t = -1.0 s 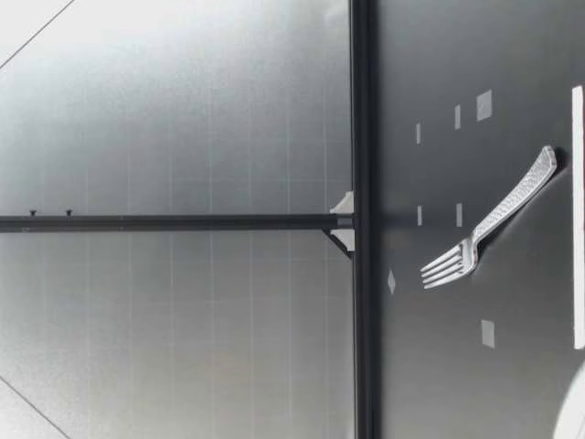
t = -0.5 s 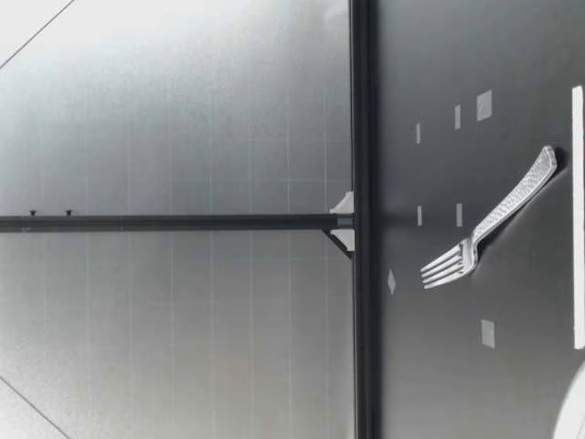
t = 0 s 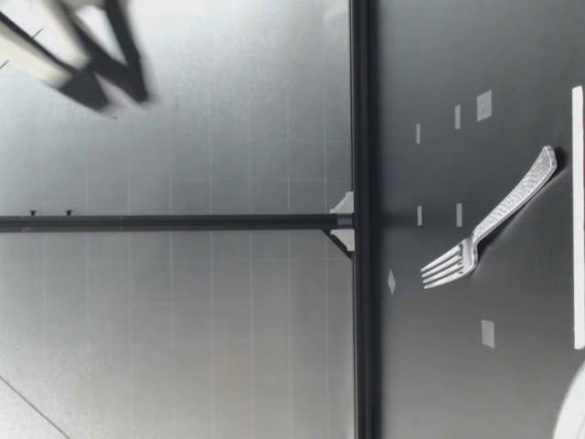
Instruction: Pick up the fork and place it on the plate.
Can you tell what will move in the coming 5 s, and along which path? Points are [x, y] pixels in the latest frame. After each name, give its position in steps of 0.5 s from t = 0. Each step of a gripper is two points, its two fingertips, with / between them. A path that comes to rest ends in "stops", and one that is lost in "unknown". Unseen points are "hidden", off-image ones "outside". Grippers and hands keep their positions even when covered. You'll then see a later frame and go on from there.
silver fork: [489, 223] [489, 223] [489, 223] [489, 223] [489, 223] [489, 223] [432, 245] [150, 352] hidden hidden hidden
black and white robot gripper: [104, 108]/[144, 99] [278, 175]/[296, 152] [423, 242]/[421, 207] [476, 253]/[469, 216] [486, 249]/[476, 216] [490, 243]/[481, 223] [431, 261]/[425, 249] [121, 370]/[124, 357] outside outside outside

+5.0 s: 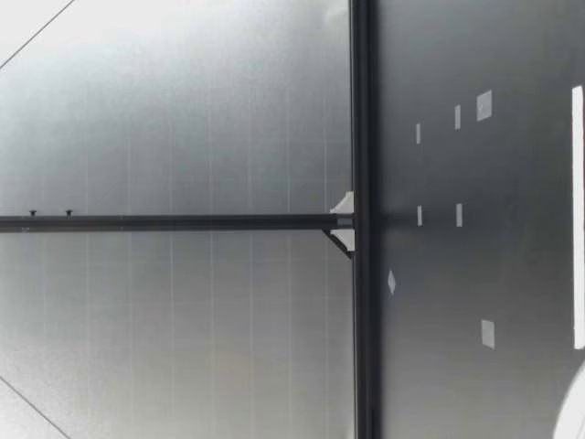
silver fork: hidden hidden hidden hidden hidden [385, 435] [532, 436] hidden hidden hidden hidden
black and white robot gripper: outside outside outside outside outside [28, 380]/[64, 345] [40, 376]/[74, 342] [49, 373]/[82, 339] [58, 369]/[91, 335] [72, 368]/[103, 334] [81, 369]/[112, 334]

